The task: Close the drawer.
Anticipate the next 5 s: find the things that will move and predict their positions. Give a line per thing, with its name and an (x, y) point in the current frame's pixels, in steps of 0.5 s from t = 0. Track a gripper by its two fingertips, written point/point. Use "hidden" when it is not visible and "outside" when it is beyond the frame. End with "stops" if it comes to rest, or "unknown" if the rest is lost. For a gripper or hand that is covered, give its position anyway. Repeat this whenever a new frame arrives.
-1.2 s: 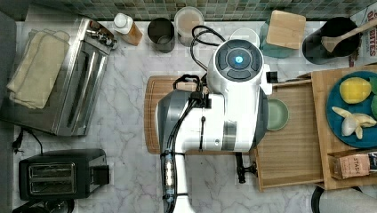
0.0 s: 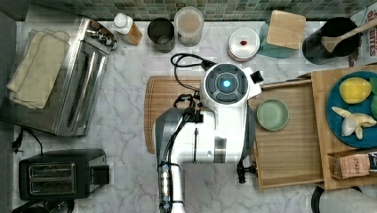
wooden drawer with black handle: (283, 135) (283, 135) (283, 135) (283, 135) (283, 135) (283, 135) (283, 135) (311, 133) (332, 130) (343, 129) (345, 129)
small green bowl: (273, 114) (273, 114) (273, 114) (273, 114) (273, 114) (273, 114) (273, 114) (295, 112) hidden hidden hidden
gripper: (222, 100)/(216, 98) (218, 107)/(212, 106) (207, 107)/(202, 107) (205, 111)/(200, 111) (207, 124)/(202, 125) (212, 134)/(208, 135) (232, 130)/(227, 132) (260, 127)/(256, 128) (286, 129)/(281, 130) (299, 128)/(294, 129) (301, 130)/(296, 131)

